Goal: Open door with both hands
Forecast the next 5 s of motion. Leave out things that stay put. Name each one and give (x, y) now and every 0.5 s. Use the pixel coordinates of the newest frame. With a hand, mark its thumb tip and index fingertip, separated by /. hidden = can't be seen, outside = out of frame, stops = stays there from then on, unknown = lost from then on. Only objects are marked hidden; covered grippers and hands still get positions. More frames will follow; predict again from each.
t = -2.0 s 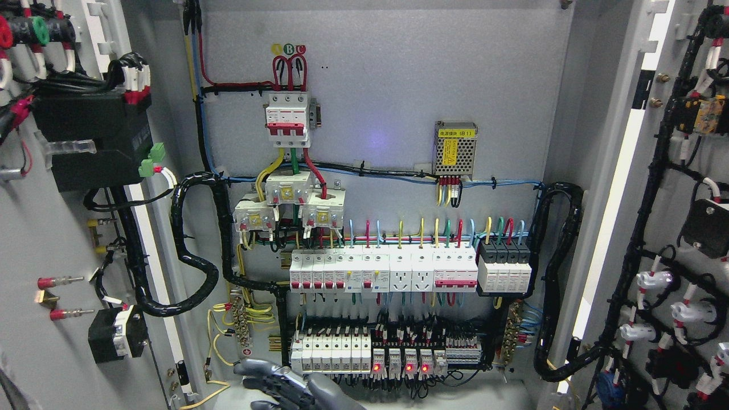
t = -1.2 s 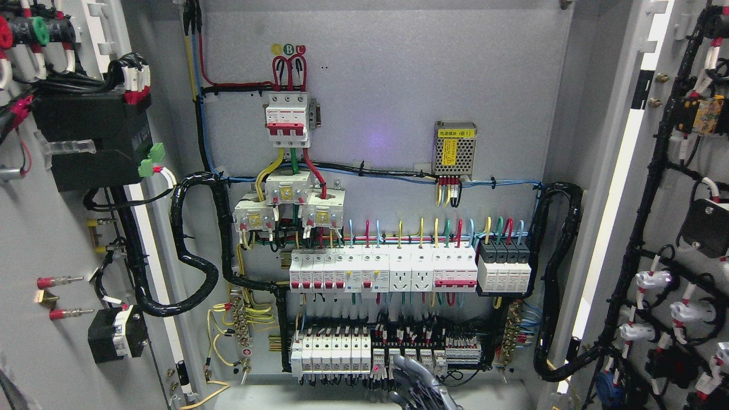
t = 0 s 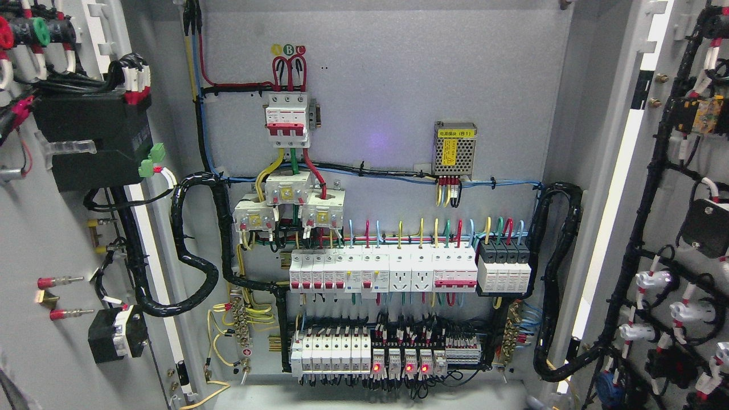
grey cabinet door with black meter module: (77, 205) (77, 205) (77, 205) (77, 205) (77, 205) (76, 205) (72, 205) (66, 206) (62, 207) (57, 207) (52, 207)
left robot hand: outside outside outside outside outside outside outside (140, 408)/(132, 393) (109, 407)/(101, 392) (74, 408)/(65, 394) (41, 407)/(34, 393)
right robot hand: (531, 409)/(529, 399) (549, 409)/(546, 400) (561, 408)/(563, 393) (572, 403)/(573, 389) (584, 399)/(586, 384) (603, 392)/(605, 376) (623, 384)/(627, 368) (642, 389)/(647, 372) (661, 389)/(666, 372) (672, 392)/(676, 374) (688, 391)/(695, 374)

